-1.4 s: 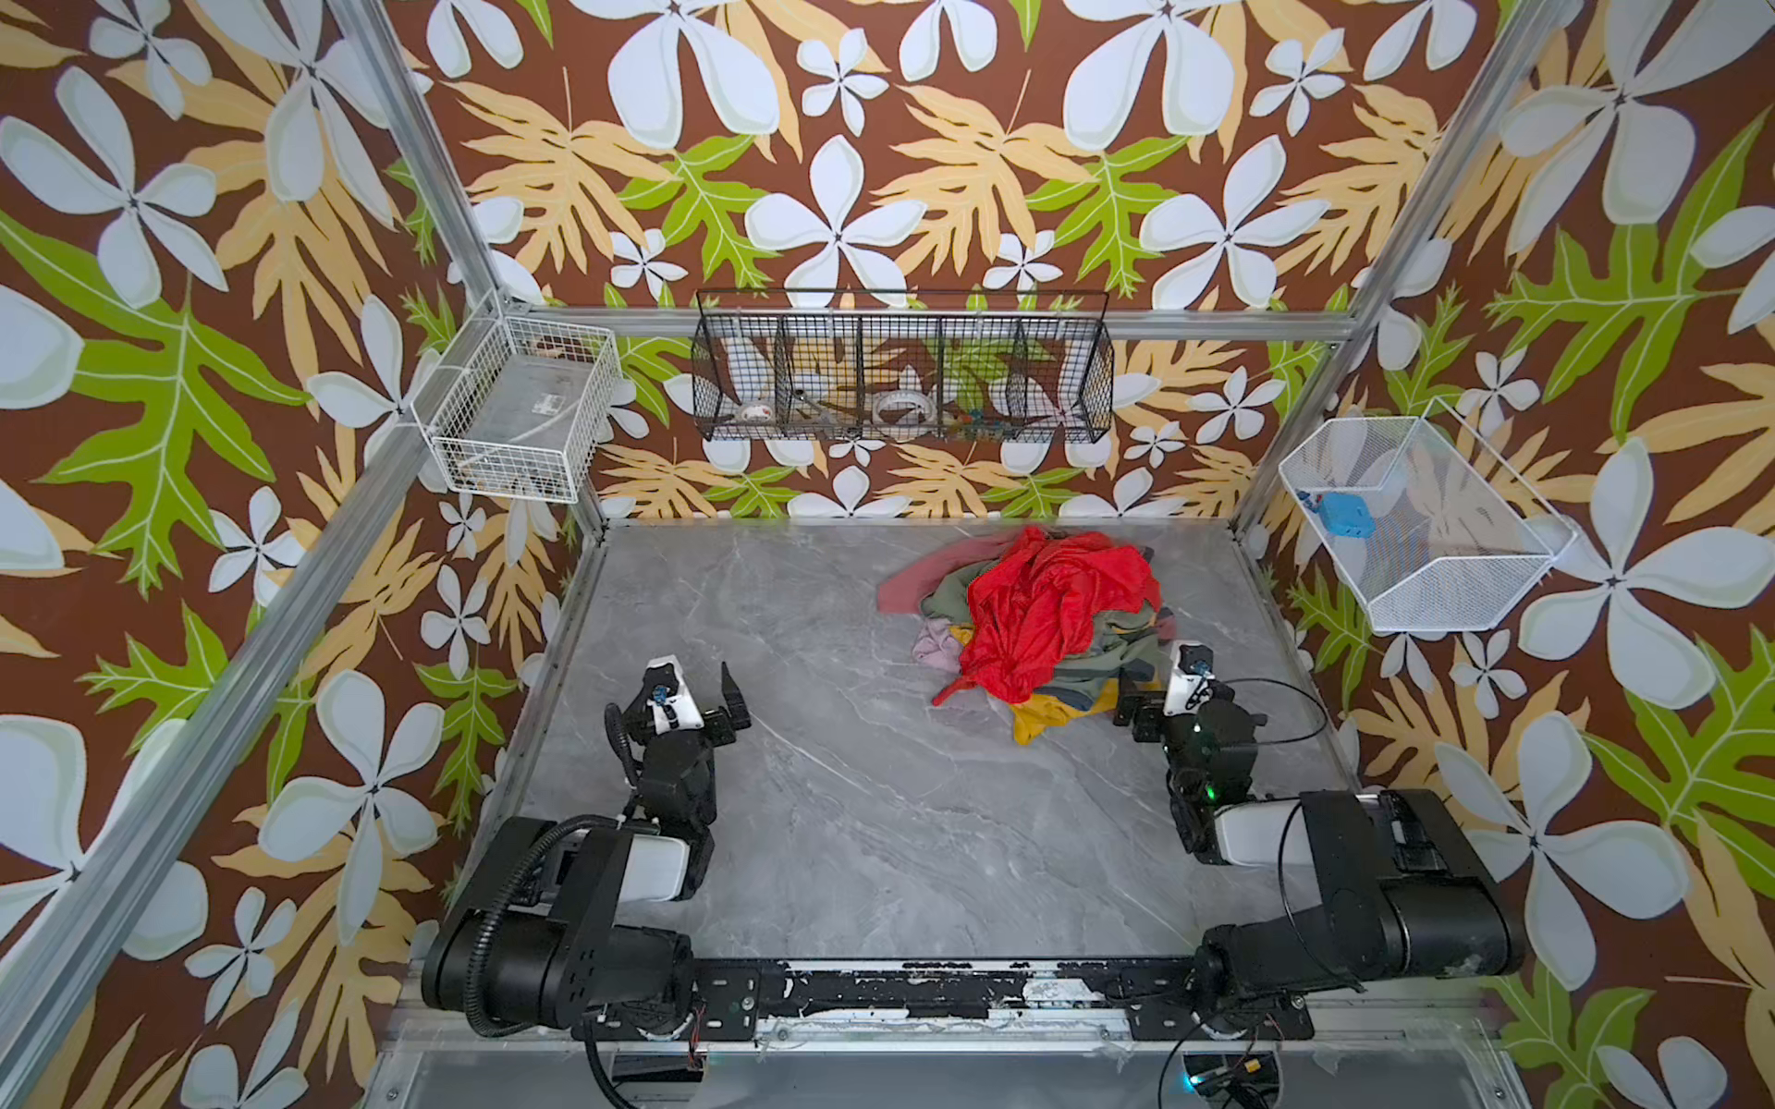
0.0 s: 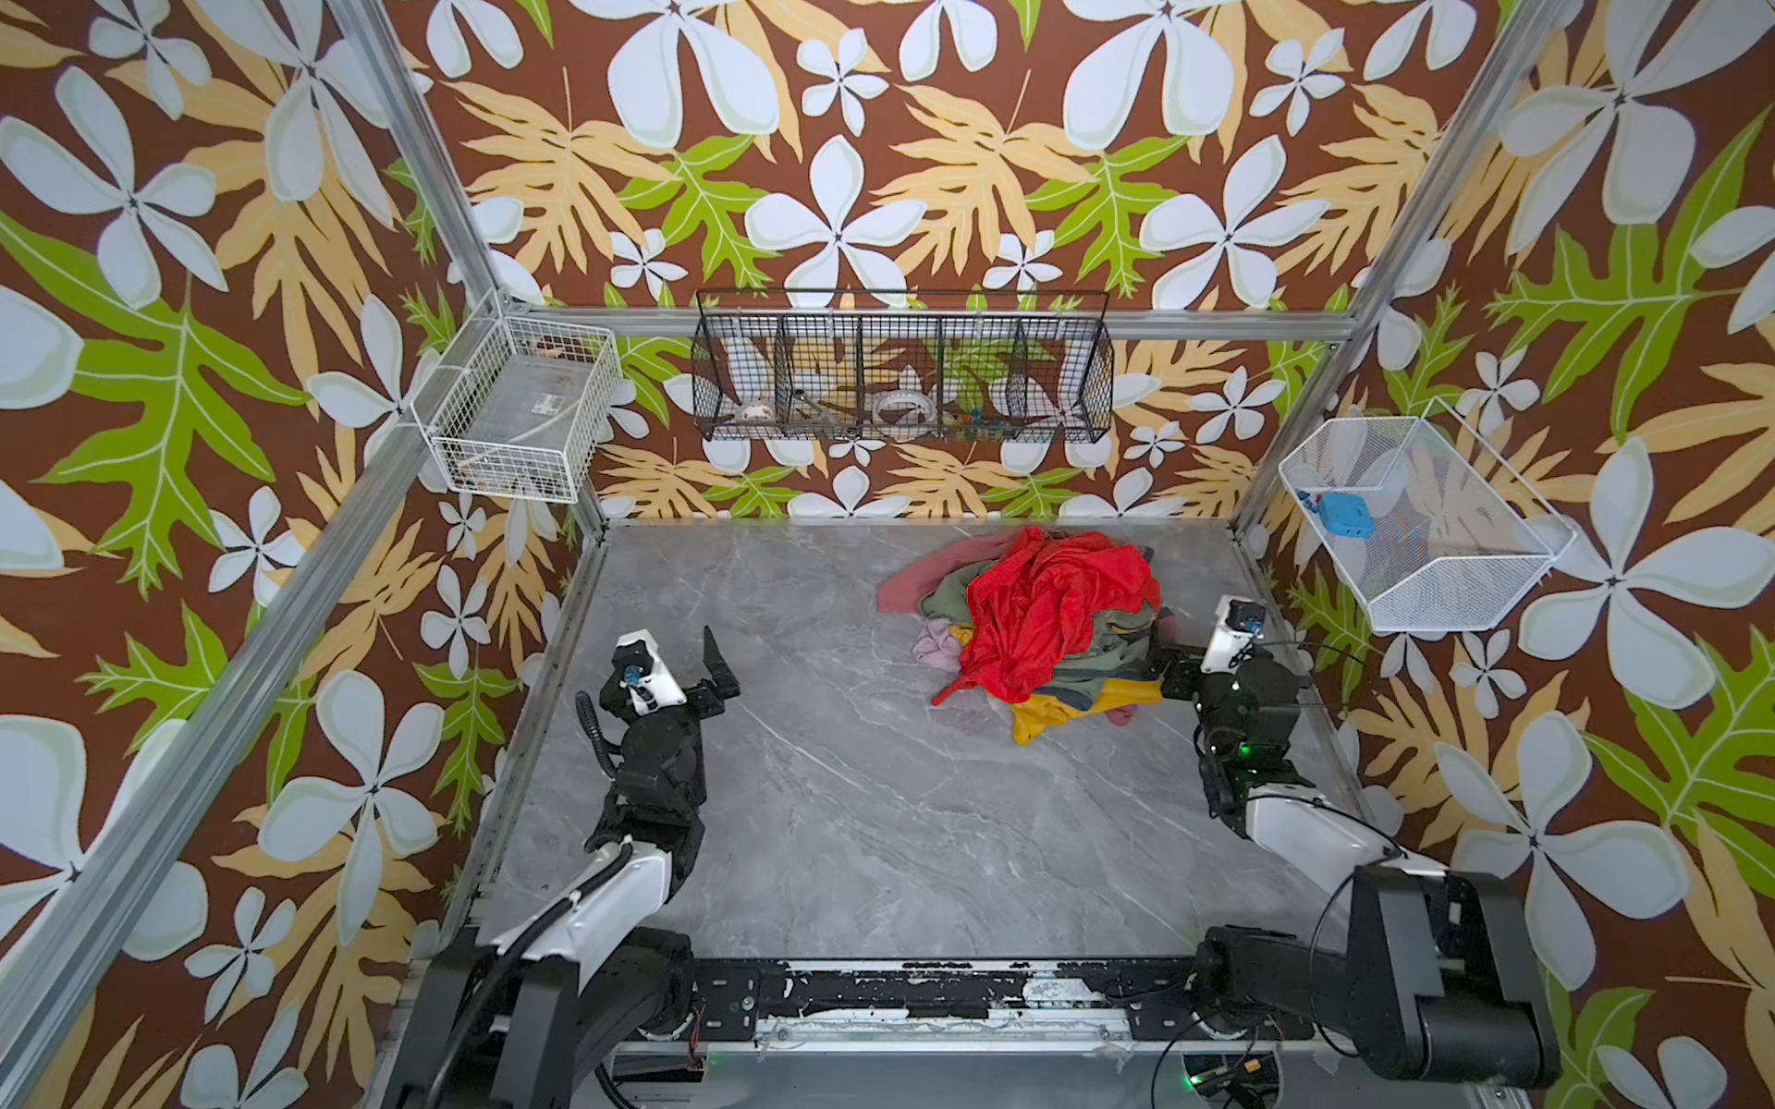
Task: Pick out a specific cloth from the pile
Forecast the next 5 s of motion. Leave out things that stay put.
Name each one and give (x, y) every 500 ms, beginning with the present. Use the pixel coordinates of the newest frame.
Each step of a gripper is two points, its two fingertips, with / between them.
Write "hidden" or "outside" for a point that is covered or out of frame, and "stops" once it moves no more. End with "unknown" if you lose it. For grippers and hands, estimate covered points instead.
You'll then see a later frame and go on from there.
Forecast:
robot's left gripper: (630, 652)/(706, 631) (660, 675)/(728, 651) (689, 693)/(752, 669) stops
robot's right gripper: (1154, 625)/(1223, 634) (1156, 689)/(1192, 723) (1130, 691)/(1147, 717) (1116, 700)/(1134, 720) (1123, 708)/(1137, 721) (1118, 710)/(1134, 723) (1118, 708)/(1136, 723) (1105, 704)/(1125, 718) (1111, 711)/(1131, 723) (1114, 707)/(1115, 708) (1124, 676)/(1126, 677)

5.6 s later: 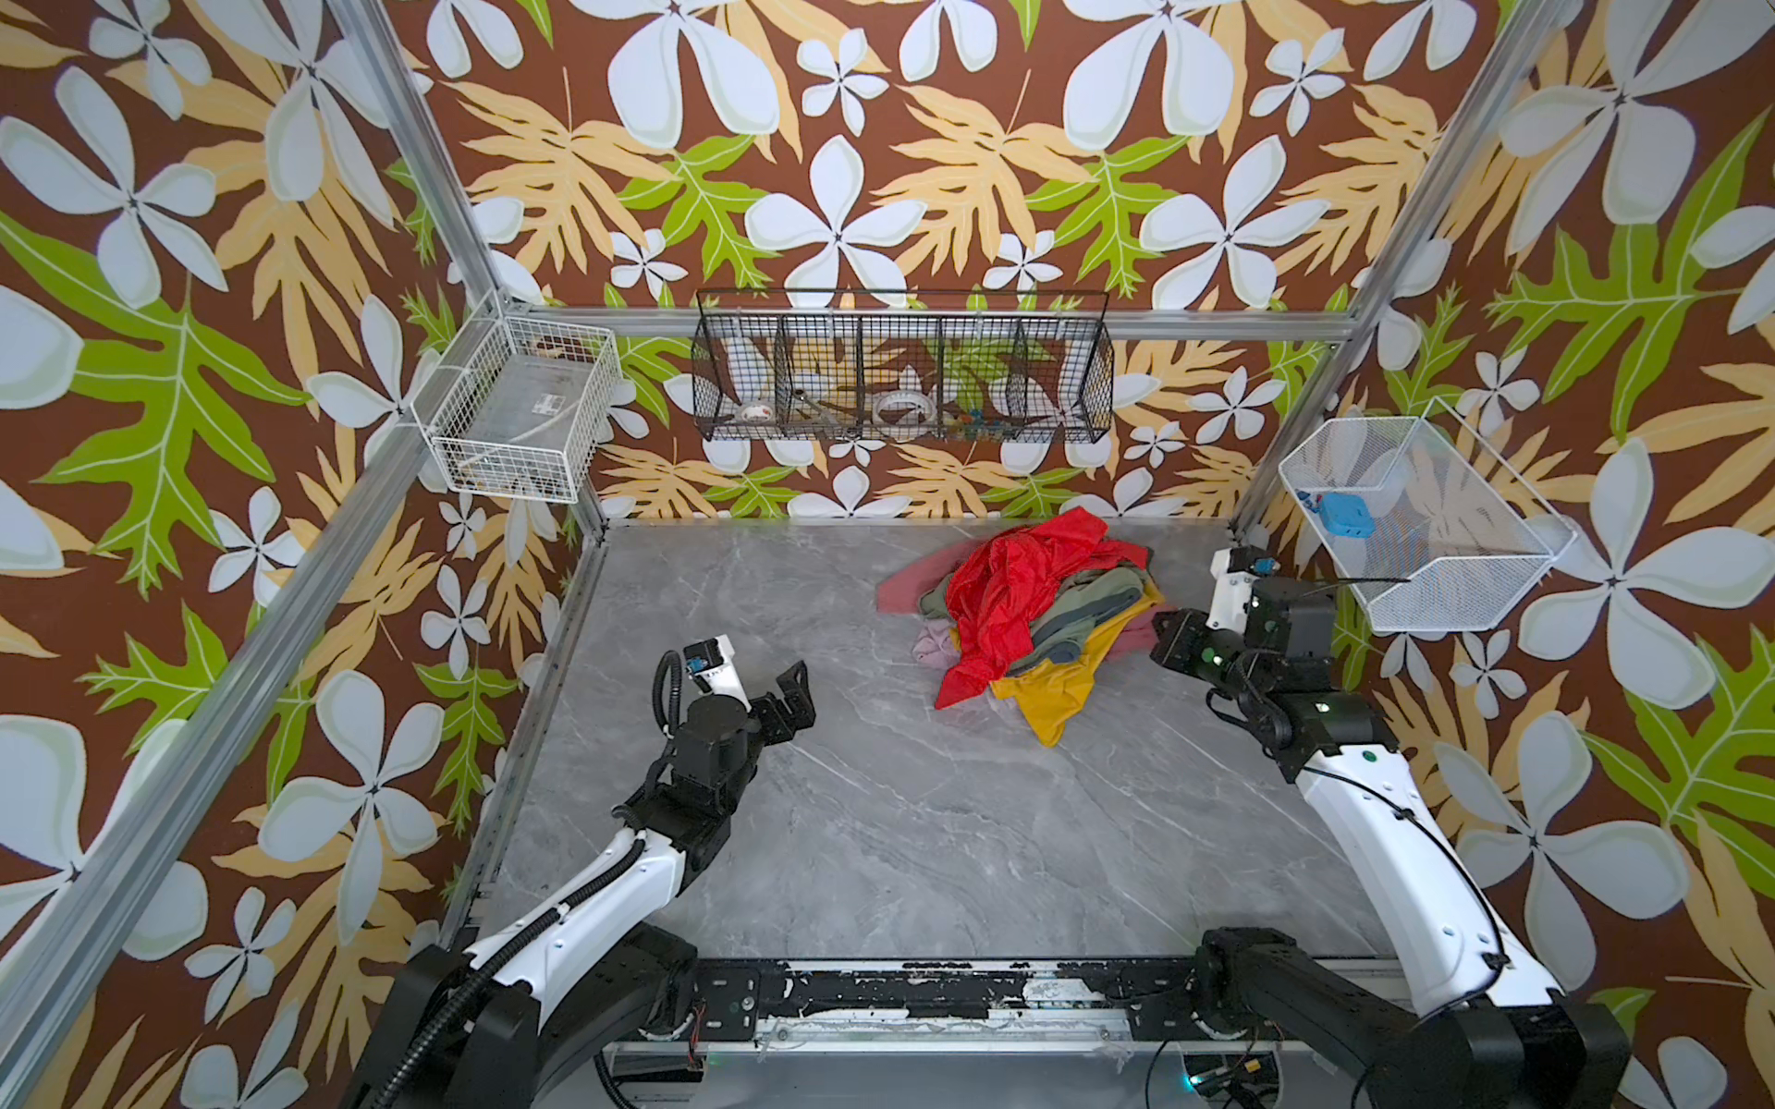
dusty pink cloth: (1120, 629) (1134, 629) (1136, 679) (1123, 688) (1119, 703) (1120, 707) (1120, 707) (1115, 701) (1065, 692) (941, 712) (873, 721)
grey-green cloth: (1057, 607) (1054, 604) (1058, 622) (1057, 636) stops
robot's left gripper: (740, 683)/(803, 666) (781, 668)/(844, 658) (822, 656)/(886, 653) (852, 656)/(916, 659) (965, 673)/(1022, 697) (1058, 723)/(1110, 754) (1065, 716)/(1111, 731) (1087, 688)/(1091, 689) (1075, 603)/(1079, 604) (945, 512)/(949, 513) (794, 568)/(799, 569)
robot's right gripper: (1155, 618)/(1157, 618) (1180, 583)/(1181, 583) (1204, 552)/(1206, 552) (1114, 532)/(1116, 532) (1075, 609)/(1076, 609) (1101, 631)/(1103, 631) (1115, 637)/(1117, 637) (1118, 628)/(1175, 647) (1161, 625)/(1232, 651) (1157, 624)/(1228, 648) (1141, 627)/(1203, 648)

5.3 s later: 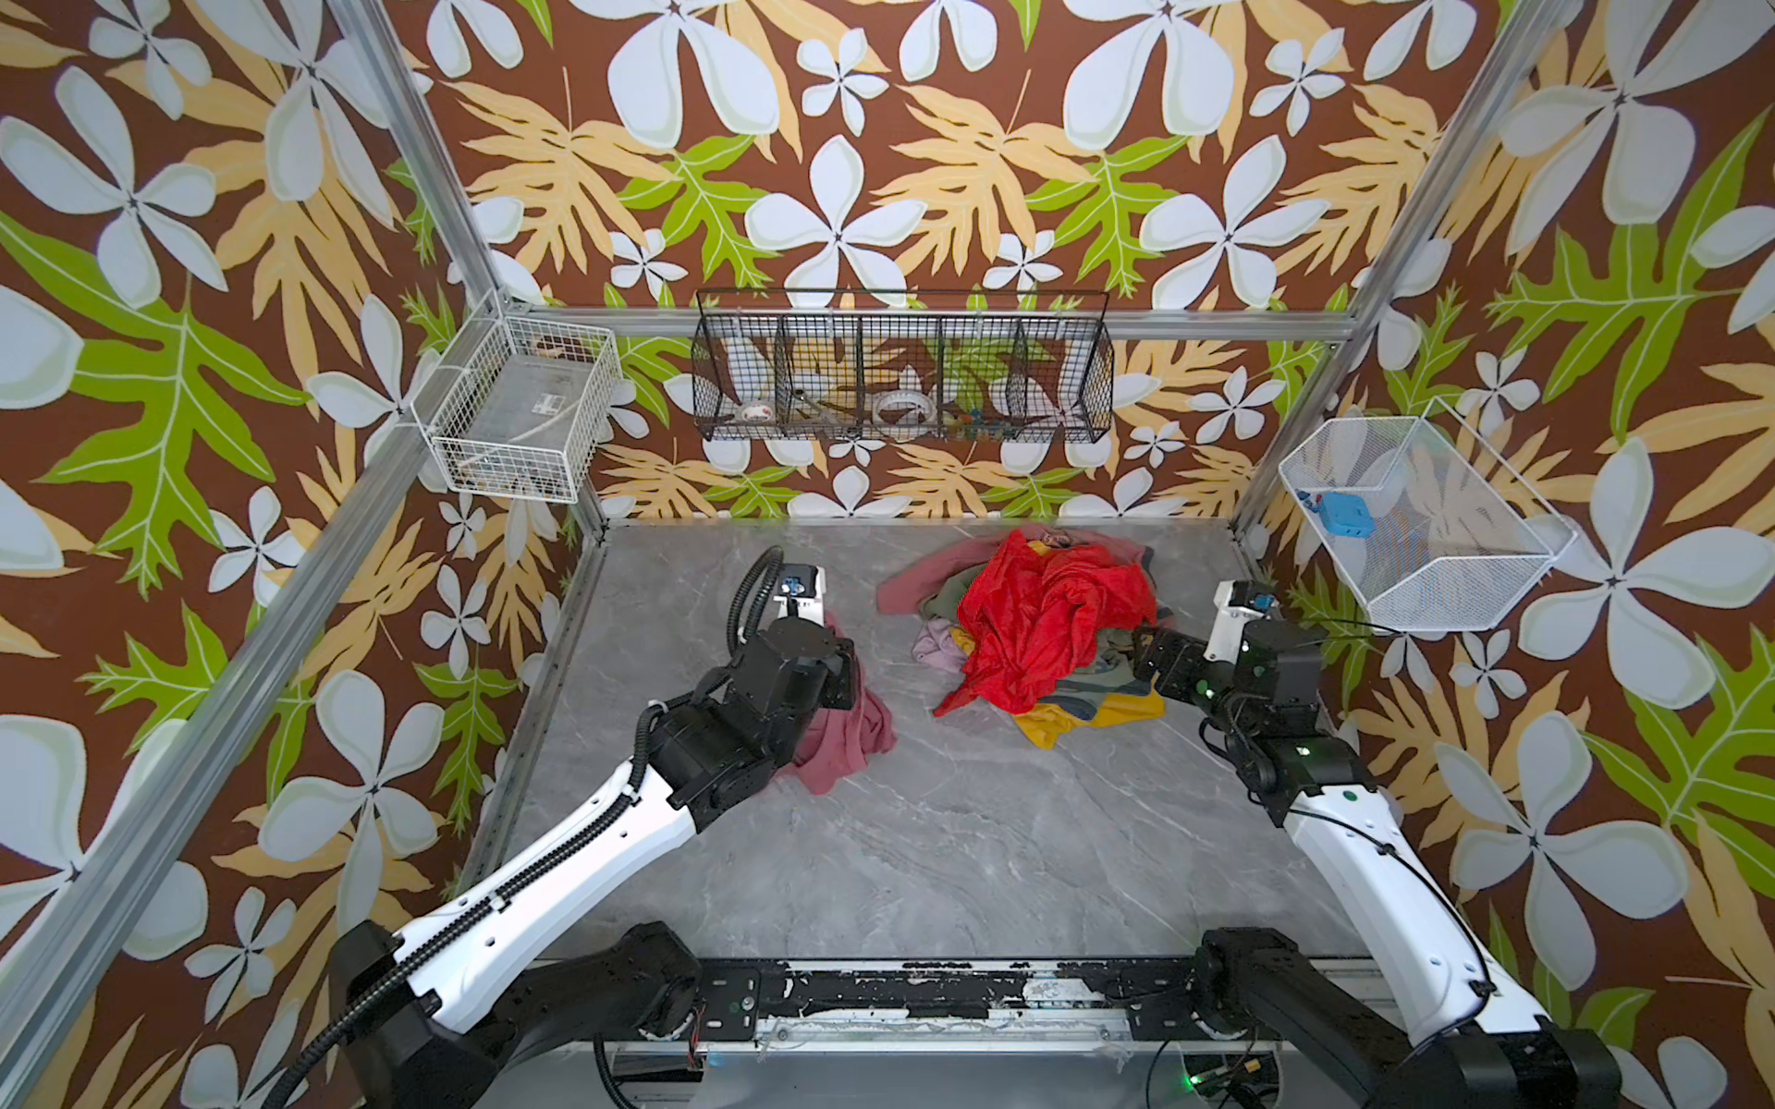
dusty pink cloth: (832, 726) (838, 738) (825, 741) (810, 734) (807, 730) (808, 732) (812, 731) (812, 729) (797, 723) (765, 700) (731, 675)
robot's left gripper: (831, 633)/(835, 633) (868, 660)/(872, 660) (832, 686)/(836, 686) (810, 615)/(814, 614) (820, 679)/(823, 679) (809, 691)/(853, 687) (845, 715)/(902, 721) (839, 724)/(888, 729) (841, 708)/(848, 708) (751, 644)/(758, 644) (715, 614)/(722, 614)

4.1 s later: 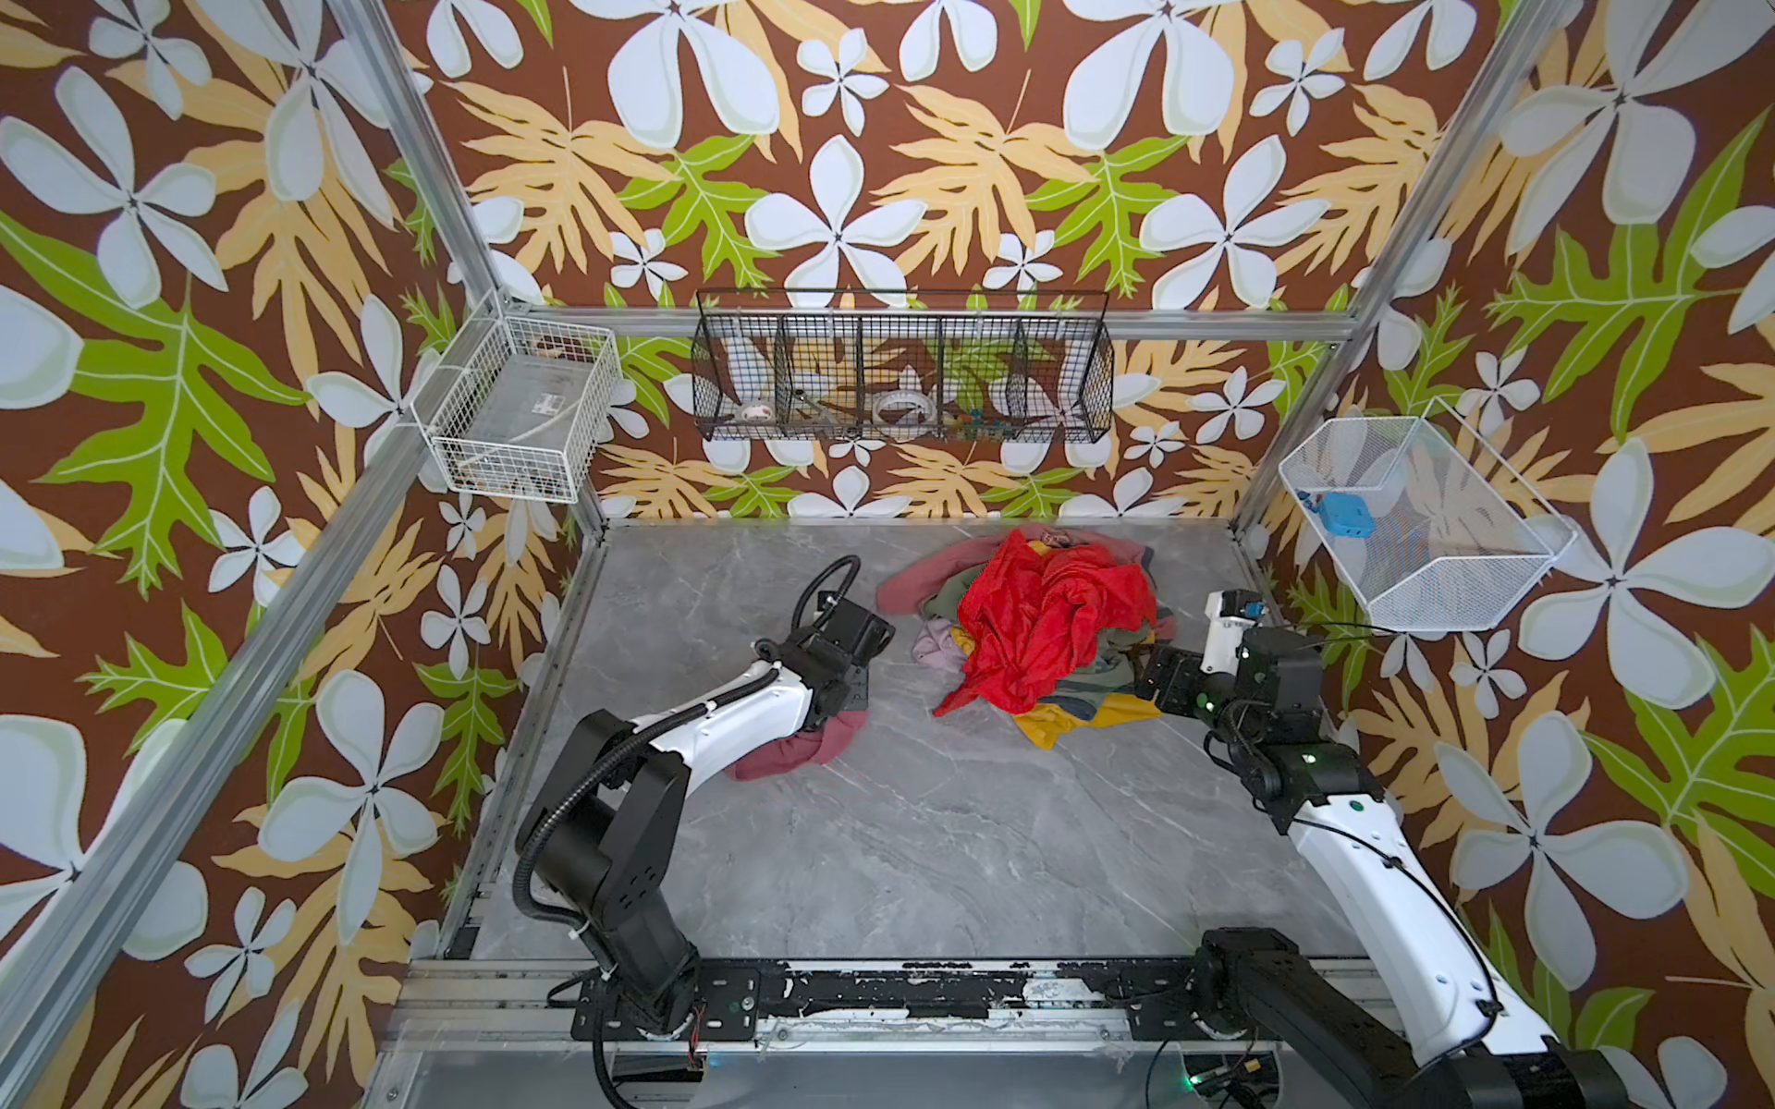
dusty pink cloth: (790, 718) (756, 693) (722, 668) stops
robot's left gripper: (827, 681)/(835, 681) (734, 631)/(741, 631) (707, 612)/(714, 612) (709, 633)/(716, 633) (701, 641)/(740, 640) (687, 622)/(751, 615) (665, 659)/(736, 639) (628, 711)/(700, 679) (621, 720)/(694, 689) (641, 707)/(714, 687) (650, 681)/(723, 665)
robot's right gripper: (1133, 649)/(1190, 662) (1140, 641)/(1198, 654) (1141, 639)/(1197, 652) (1136, 659)/(1193, 672) (1136, 664)/(1196, 676) (1140, 662)/(1204, 672) (1149, 687)/(1221, 695) (1154, 685)/(1221, 694) (1132, 674)/(1198, 678) stops

